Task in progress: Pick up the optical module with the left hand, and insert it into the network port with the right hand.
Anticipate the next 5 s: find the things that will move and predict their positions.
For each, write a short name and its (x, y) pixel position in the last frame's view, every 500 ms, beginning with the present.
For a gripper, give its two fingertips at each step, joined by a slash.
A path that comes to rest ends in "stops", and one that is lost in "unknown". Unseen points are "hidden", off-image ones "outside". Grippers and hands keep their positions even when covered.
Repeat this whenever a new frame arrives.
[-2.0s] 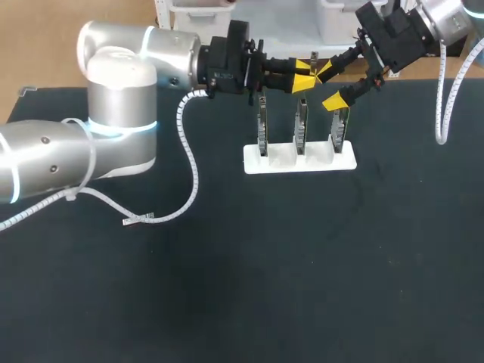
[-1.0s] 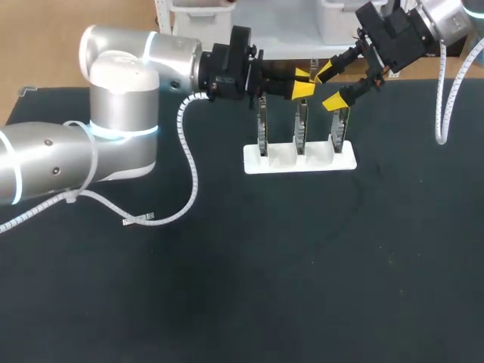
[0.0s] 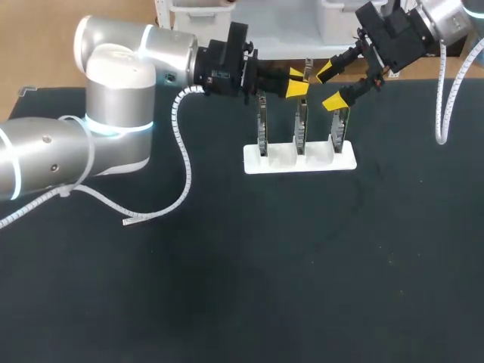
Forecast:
robot's right gripper: (326, 105)/(320, 80) (326, 105)/(320, 80) (326, 105)/(320, 80) (326, 105)/(320, 80) (326, 105)/(320, 80) (326, 105)/(320, 80) (325, 91)/(321, 65) (323, 78)/(317, 50) (316, 80)/(310, 51) (311, 80)/(306, 51) (310, 76)/(307, 54)

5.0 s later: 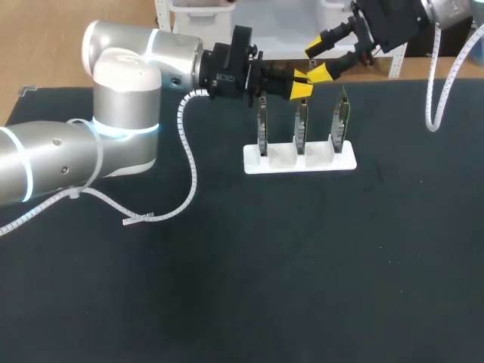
robot's left gripper: (311, 84)/(311, 88) (311, 83)/(311, 87) (312, 76)/(311, 96) (314, 68)/(311, 99) (306, 56)/(304, 88) (297, 60)/(299, 89) (290, 66)/(295, 94) (283, 74)/(289, 101) (286, 78)/(293, 105) stops
robot's right gripper: (310, 76)/(307, 54) (309, 68)/(309, 64) stops

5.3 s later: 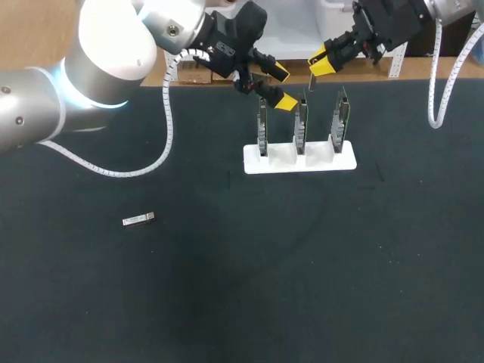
silver optical module: (313, 76) (312, 81) (307, 84) (305, 86) (304, 88) (305, 88) (304, 87) (304, 87) (303, 85) (305, 82) (307, 82)
robot's right gripper: (313, 69)/(312, 65) (311, 75)/(310, 70) (306, 78)/(305, 74) (304, 81)/(303, 77) (304, 84)/(303, 80) (304, 83)/(303, 79) (303, 83)/(302, 79) (304, 83)/(303, 79) (302, 82)/(301, 78) (304, 76)/(302, 72) (308, 77)/(306, 72)

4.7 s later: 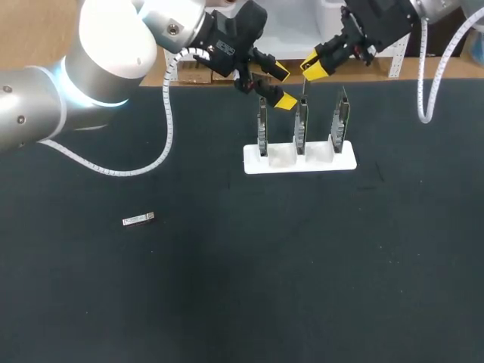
silver optical module: (306, 80) (308, 83) (308, 85) (307, 85) (305, 86) (304, 87) (304, 88) (304, 90) (304, 92) (304, 93) (304, 96)
robot's right gripper: (306, 75)/(304, 70) (308, 78)/(306, 73) (308, 80)/(306, 75) (305, 82)/(303, 77) (305, 81)/(303, 76) (303, 82)/(301, 77) (303, 83)/(302, 79) (303, 86)/(302, 82) (303, 87)/(302, 83) (304, 89)/(302, 85) (304, 92)/(303, 88)

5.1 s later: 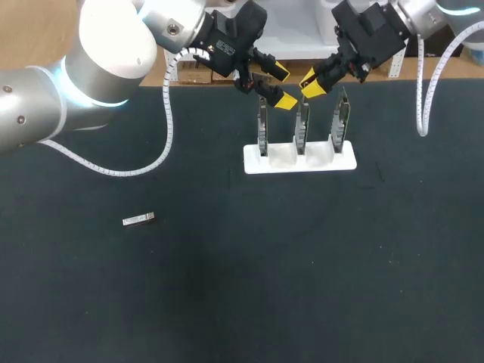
silver optical module: (304, 96) (304, 99) (303, 100) (303, 100) (303, 100) (303, 100) (303, 100) (303, 100) (303, 101) (303, 104) (303, 106)
robot's right gripper: (305, 92)/(303, 88) (305, 95)/(304, 91) (306, 98)/(302, 82) (315, 94)/(309, 67) (323, 95)/(319, 68) (323, 86)/(322, 78) (316, 77)/(316, 77) (306, 80)/(306, 79) (299, 81)/(299, 81) (299, 86)/(299, 85) (299, 90)/(299, 90)

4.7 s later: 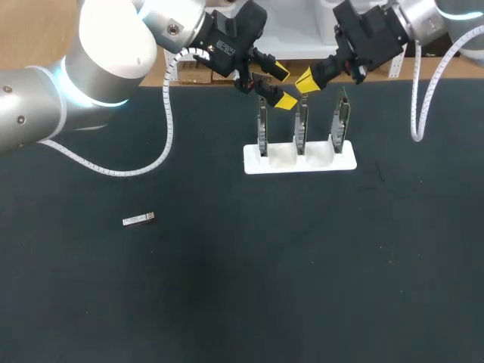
robot's right gripper: (299, 87)/(299, 87) (300, 91)/(300, 91) (299, 94)/(299, 94) (300, 94)/(300, 94) (301, 84)/(301, 84) (330, 67)/(330, 67) (359, 77)/(359, 77) (366, 84)/(366, 84) (361, 87)/(361, 87) stops

